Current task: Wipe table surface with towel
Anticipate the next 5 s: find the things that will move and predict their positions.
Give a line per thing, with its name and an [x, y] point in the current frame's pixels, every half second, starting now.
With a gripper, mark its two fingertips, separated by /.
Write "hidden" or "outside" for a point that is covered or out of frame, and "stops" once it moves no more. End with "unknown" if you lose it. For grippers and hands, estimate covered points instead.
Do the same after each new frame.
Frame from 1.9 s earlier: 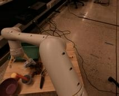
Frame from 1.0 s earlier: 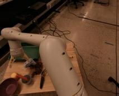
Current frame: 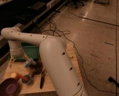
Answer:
light blue-grey towel: [30, 63] [30, 63] [30, 63] [30, 63] [30, 63] [30, 63] [29, 63] [30, 64] [30, 65] stops
robot's right gripper: [28, 64]/[11, 69] [31, 62]/[16, 67] [32, 62]/[16, 67] [33, 62]/[19, 68] [35, 63]/[21, 69] [34, 65]/[25, 69] [31, 67]/[29, 68] [29, 63]/[28, 64] [31, 60]/[24, 64] [35, 61]/[22, 66] [35, 62]/[22, 67]

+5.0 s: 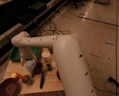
light blue-grey towel: [30, 65] [31, 66] [31, 67] [31, 66] [31, 66] [31, 64] [36, 55] [47, 55] [55, 66] [60, 73] [60, 72]
robot's right gripper: [35, 62]/[22, 67] [37, 65]/[25, 70] [39, 64]/[26, 69] [39, 64]/[29, 68] [34, 64]/[32, 65] [33, 62]/[32, 63] [37, 52]/[36, 53] [51, 52]/[50, 52] [58, 65]/[57, 65] [63, 71]/[62, 71] [63, 71]/[62, 71]

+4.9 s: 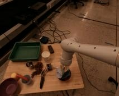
light blue-grey towel: [60, 73] [62, 70] [65, 69] [67, 68] [69, 65] [69, 66] [70, 66] [70, 65] [71, 63] [71, 61] [71, 60]
robot's right gripper: [63, 71]/[62, 71] [64, 68]/[63, 68] [69, 65]/[68, 64] [70, 68]/[70, 67] [72, 65]/[71, 65] [71, 65]/[70, 65] [72, 65]/[72, 65] [72, 65]/[72, 65] [73, 64]/[72, 64] [74, 62]/[73, 62] [74, 60]/[73, 60]

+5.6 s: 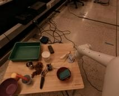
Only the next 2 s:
light blue-grey towel: [71, 58] [70, 57] [68, 55] [66, 55] [63, 58]
peeled banana: [65, 56] [64, 56] [64, 55] [61, 54] [58, 56]
robot's right gripper: [73, 59]/[72, 59] [71, 55]/[71, 55] [70, 54]/[69, 54] [68, 55]/[68, 55] [64, 59]/[64, 59]

